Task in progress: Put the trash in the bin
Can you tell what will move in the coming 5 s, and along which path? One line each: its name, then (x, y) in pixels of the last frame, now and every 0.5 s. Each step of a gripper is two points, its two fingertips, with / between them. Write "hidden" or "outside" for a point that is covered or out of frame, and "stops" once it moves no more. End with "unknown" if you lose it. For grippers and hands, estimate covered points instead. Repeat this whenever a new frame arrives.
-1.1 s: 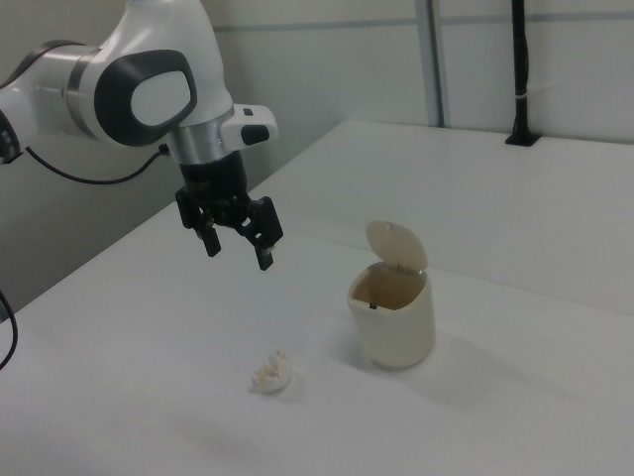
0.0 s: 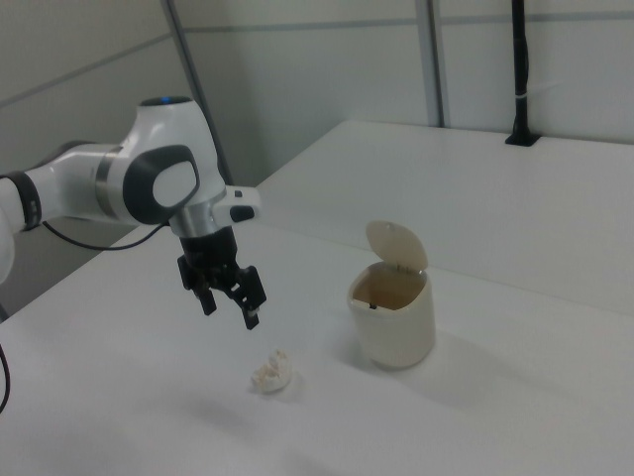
crumpled white paper: (272, 373) (272, 373) (272, 373) (272, 370) (274, 349) (299, 304) (340, 262) (386, 284) hidden hidden hidden
gripper: (254, 326)/(215, 314) (280, 365)/(244, 354) (283, 380)/(252, 371) (289, 389)/(264, 382) (287, 372)/(276, 368) (284, 303)/(276, 300) (351, 269)/(345, 264) (391, 275)/(377, 262) (379, 265)/(355, 243) (306, 267)/(273, 251) (264, 263)/(221, 251)

